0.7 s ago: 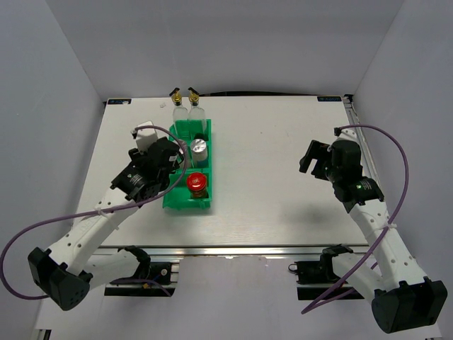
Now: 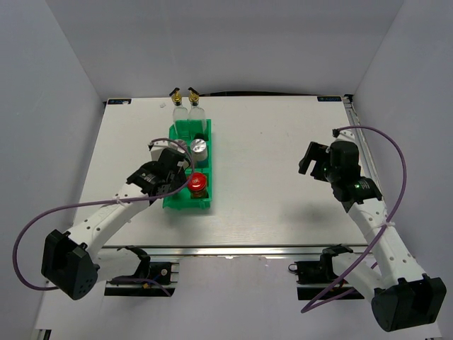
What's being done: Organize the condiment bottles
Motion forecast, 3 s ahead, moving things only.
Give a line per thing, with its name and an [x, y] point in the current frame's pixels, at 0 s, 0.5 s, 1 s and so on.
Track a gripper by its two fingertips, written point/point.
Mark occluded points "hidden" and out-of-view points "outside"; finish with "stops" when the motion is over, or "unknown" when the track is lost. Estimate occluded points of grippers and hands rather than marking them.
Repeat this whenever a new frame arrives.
robot's left gripper: [163, 183]/[180, 178] [164, 185]/[181, 180] [168, 186]/[185, 182] [167, 189]/[184, 185] [162, 184]/[184, 178] [146, 171]/[168, 163] [119, 149]/[139, 132]

